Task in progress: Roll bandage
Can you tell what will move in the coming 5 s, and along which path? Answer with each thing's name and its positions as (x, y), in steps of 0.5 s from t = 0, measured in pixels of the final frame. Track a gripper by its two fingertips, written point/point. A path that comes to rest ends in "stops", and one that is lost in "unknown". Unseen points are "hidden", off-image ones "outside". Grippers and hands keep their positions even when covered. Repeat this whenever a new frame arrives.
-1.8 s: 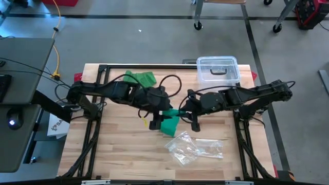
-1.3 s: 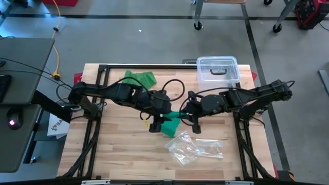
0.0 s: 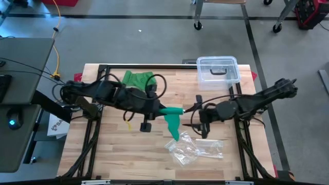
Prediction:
teal bandage: (173, 118) (171, 118) (170, 118) (169, 118) (167, 117) (169, 117) (171, 117) (170, 117) (173, 120) (178, 126) (178, 127)
robot's left gripper: (167, 108)/(167, 112) (166, 108)/(166, 112) (161, 113)/(161, 117) (161, 111)/(161, 115) (162, 110)/(162, 114) (166, 109)/(165, 113) (166, 108)/(165, 113) (154, 106)/(154, 115) (159, 120)/(158, 127) (166, 125)/(166, 131) (167, 128)/(167, 134)
robot's right gripper: (182, 125)/(180, 114) (171, 115)/(171, 111) (174, 113)/(174, 113) (175, 110)/(175, 109) (181, 119)/(180, 105) (176, 120)/(175, 107) (175, 113)/(175, 109) (175, 112)/(175, 110) (182, 118)/(182, 116) (187, 120)/(186, 118) (186, 120)/(186, 119)

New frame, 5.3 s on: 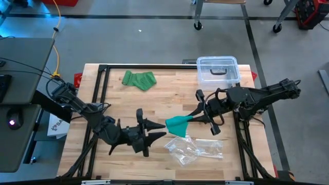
teal bandage: (178, 125) (177, 124) (175, 121) (175, 120) (175, 122) (174, 125) (173, 127) (174, 127) (173, 129) stops
robot's left gripper: (166, 125)/(167, 131) (170, 119)/(171, 125) (172, 113)/(173, 119) (172, 114)/(172, 115) (169, 120)/(169, 120) (168, 123)/(168, 123) (165, 133)/(165, 133) (165, 131)/(165, 131) stops
robot's right gripper: (186, 120)/(186, 119) (186, 120)/(186, 118) (185, 118)/(185, 116) (186, 121)/(184, 112) (189, 124)/(187, 114) (175, 120)/(175, 119) (175, 124)/(175, 124) (178, 122)/(178, 121) (186, 126)/(186, 114) (180, 129)/(181, 116) (180, 128)/(182, 115)

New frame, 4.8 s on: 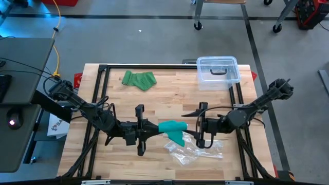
teal bandage: (173, 131) (173, 130) (172, 130) (173, 129) (172, 131) (171, 137) (170, 140) (169, 138) (167, 138) (166, 138) (167, 135)
robot's left gripper: (165, 130)/(165, 130) (165, 130)/(165, 130) (165, 130)/(165, 130) (164, 136)/(164, 136) (160, 145)/(160, 145) (160, 140)/(160, 141) (163, 139)/(163, 139) (162, 140)/(162, 140) (162, 140)/(162, 141) (163, 136)/(163, 136) (163, 135)/(163, 136)
robot's right gripper: (180, 130)/(181, 117) (184, 124)/(187, 112) (174, 128)/(176, 117) (179, 117)/(179, 117) (177, 111)/(177, 111) (174, 129)/(174, 129) (174, 136)/(174, 131) (182, 138)/(181, 125) (181, 138)/(178, 125) (178, 140)/(175, 128) (177, 137)/(175, 127)

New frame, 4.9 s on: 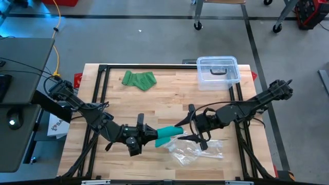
teal bandage: (167, 135) (167, 134) (167, 133) (166, 129) (167, 126) (168, 126) (168, 130) (168, 133) stops
robot's left gripper: (163, 136)/(163, 136) (163, 135)/(163, 135) (165, 130)/(165, 133) (166, 124)/(165, 132) (166, 120)/(166, 123) (164, 126)/(164, 126) (163, 132)/(162, 132) (162, 132)/(162, 132) (161, 135)/(161, 135) (157, 144)/(157, 145) (159, 144)/(158, 144)
robot's right gripper: (177, 138)/(175, 127) (176, 134)/(175, 127) (176, 130)/(175, 127) (175, 128)/(175, 125) (176, 127)/(176, 124) (179, 131)/(178, 121) (180, 128)/(179, 118) (181, 131)/(180, 121) (169, 130)/(170, 122) (175, 125)/(175, 125) (173, 119)/(173, 119)

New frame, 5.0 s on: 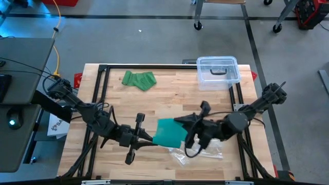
teal bandage: (170, 133) (166, 132) (166, 131) (164, 131) (164, 133) (163, 134) (163, 135) (163, 134) stops
robot's left gripper: (159, 144)/(158, 144) (155, 145)/(155, 146) (154, 143)/(154, 144) (154, 133)/(154, 134) (154, 132)/(154, 133) (156, 136)/(156, 136) (156, 136)/(156, 136) (158, 133)/(158, 134) (158, 129)/(158, 134) (161, 125)/(161, 130) (160, 128)/(160, 129)
robot's right gripper: (173, 119)/(173, 119) (169, 111)/(169, 111) (168, 112)/(168, 112) (164, 122)/(164, 121) (168, 133)/(169, 123) (176, 135)/(177, 123) (172, 137)/(171, 124) (171, 133)/(170, 129) (171, 132)/(170, 128) (173, 131)/(172, 128) (174, 130)/(175, 122)

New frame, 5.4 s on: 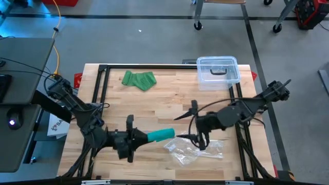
robot's left gripper: (154, 139)/(154, 139) (151, 138)/(152, 139) (151, 140)/(151, 141) (150, 149)/(150, 149) (150, 156)/(150, 156) (147, 152)/(147, 152) (149, 141)/(149, 142) (149, 142)/(149, 143) (149, 143)/(149, 143) (151, 134)/(151, 135) (152, 131)/(153, 139)
robot's right gripper: (177, 137)/(174, 122) (173, 134)/(170, 120) (164, 133)/(164, 122) (167, 122)/(167, 121) (163, 113)/(163, 113) (164, 124)/(164, 124) (163, 139)/(163, 131) (170, 137)/(172, 127) (176, 138)/(174, 130) (181, 139)/(180, 132) (180, 141)/(178, 135)

